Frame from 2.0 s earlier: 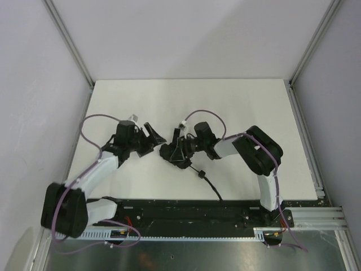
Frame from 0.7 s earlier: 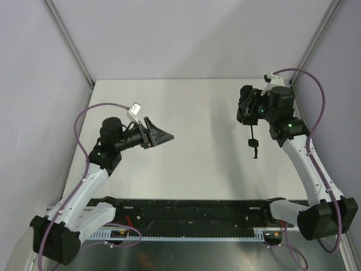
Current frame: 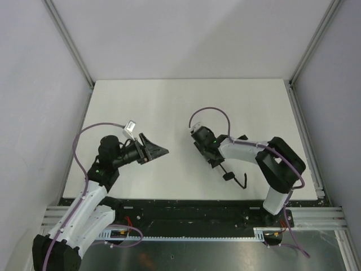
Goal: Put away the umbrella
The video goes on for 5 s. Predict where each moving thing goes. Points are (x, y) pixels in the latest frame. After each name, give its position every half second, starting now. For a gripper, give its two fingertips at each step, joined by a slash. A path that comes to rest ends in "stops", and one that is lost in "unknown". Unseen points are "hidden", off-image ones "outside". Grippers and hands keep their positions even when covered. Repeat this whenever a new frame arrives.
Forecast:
black folded umbrella: (213, 156) (187, 155) (175, 156) (173, 155) (172, 155) (172, 156) (171, 158) stops
robot's left gripper: (161, 153)/(168, 150) (157, 169)/(167, 157) (155, 161)/(164, 146) (157, 159)/(167, 144) (165, 152)/(167, 148) (165, 155)/(169, 150) (165, 156)/(168, 151) (159, 155)/(164, 148) (152, 158)/(163, 146) (163, 155)/(168, 149) (165, 156)/(170, 150)
robot's right gripper: (208, 154)/(214, 150) (175, 156)/(180, 152) (166, 160)/(169, 156) (166, 160)/(170, 156) (167, 159)/(170, 156) (168, 162)/(176, 155) (169, 163)/(176, 156) (165, 161)/(169, 158) (164, 159)/(167, 158) (165, 159)/(168, 159) (166, 159)/(170, 159)

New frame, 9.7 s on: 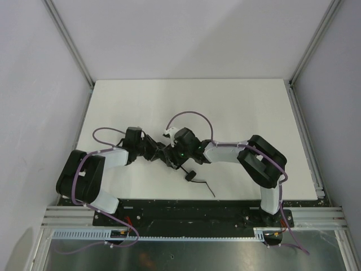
black folded umbrella: (169, 157) (168, 156) (168, 155) (169, 154) (168, 154) (169, 149) (170, 142) (169, 143) stops
robot's left gripper: (164, 155)/(166, 151) (164, 154)/(167, 150) (159, 156)/(166, 148) (162, 154)/(167, 148) (165, 154)/(167, 150) (165, 138)/(167, 136) (169, 128)/(170, 128) (169, 132)/(167, 132) stops
robot's right gripper: (168, 164)/(176, 157) (171, 160)/(174, 157) (167, 160)/(171, 156) (167, 160)/(170, 157) (167, 164)/(172, 160) (168, 161)/(182, 153) (195, 135)/(208, 138) (187, 136)/(191, 141) (183, 132)/(182, 134) (184, 125)/(183, 127) (188, 129)/(188, 129)

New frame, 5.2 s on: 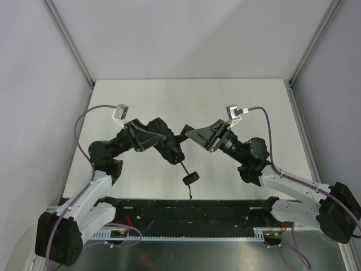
black folded umbrella: (168, 145) (169, 143) (170, 153) (169, 145) (162, 136) (166, 156) (177, 172) (180, 172) (183, 162) (213, 152) (265, 150)
robot's left gripper: (167, 133)/(165, 134) (167, 132)/(168, 131) (167, 143)/(169, 140) (166, 139)/(167, 135) (158, 126)/(163, 127) (166, 154)/(171, 156) (177, 164)/(180, 167) (182, 165)/(184, 169) (176, 150)/(181, 161) (156, 140)/(166, 142) (162, 148)/(170, 151)
robot's right gripper: (186, 132)/(186, 132) (164, 138)/(164, 138) (161, 147)/(161, 147) (148, 181)/(150, 177) (176, 164)/(184, 155) (197, 157)/(207, 153) (179, 179)/(187, 169) (178, 183)/(179, 176) (178, 175)/(178, 172) (206, 141)/(209, 142) (254, 145)/(256, 150)

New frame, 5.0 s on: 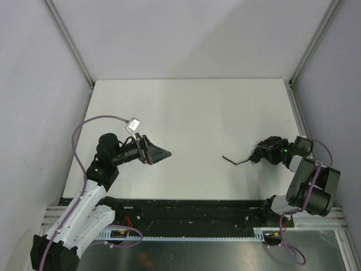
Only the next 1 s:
black folded umbrella: (269, 150) (286, 154) (288, 155)
robot's left gripper: (163, 149)/(171, 152) (168, 151)/(173, 156) (171, 151)/(175, 158)
robot's right gripper: (261, 146)/(263, 151) (291, 147)/(293, 164) (279, 120)/(294, 134)

